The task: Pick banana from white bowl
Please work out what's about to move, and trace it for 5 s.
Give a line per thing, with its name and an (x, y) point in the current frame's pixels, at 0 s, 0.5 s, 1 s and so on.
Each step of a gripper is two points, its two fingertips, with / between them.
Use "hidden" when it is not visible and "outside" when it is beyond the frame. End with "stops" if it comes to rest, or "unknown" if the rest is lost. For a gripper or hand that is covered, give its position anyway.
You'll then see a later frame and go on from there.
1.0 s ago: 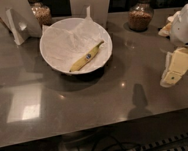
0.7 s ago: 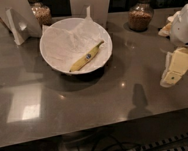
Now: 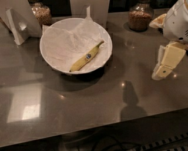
robot gripper: (150, 25)/(155, 78) (138, 19)/(141, 70) (123, 14)/(125, 61) (115, 15)/(119, 61) (108, 16)/(113, 61) (99, 19)/(106, 61) (89, 27)/(96, 58) (84, 39)/(88, 56) (81, 44)/(84, 59) (80, 46)/(84, 60) (78, 47)/(84, 62)

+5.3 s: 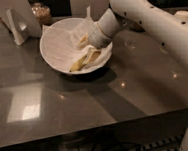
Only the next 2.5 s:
robot gripper: (77, 48)/(84, 63) (78, 50)/(85, 63) (78, 51)/(85, 64) (79, 52)/(86, 64) (81, 52)/(86, 63) (83, 52)/(87, 62)

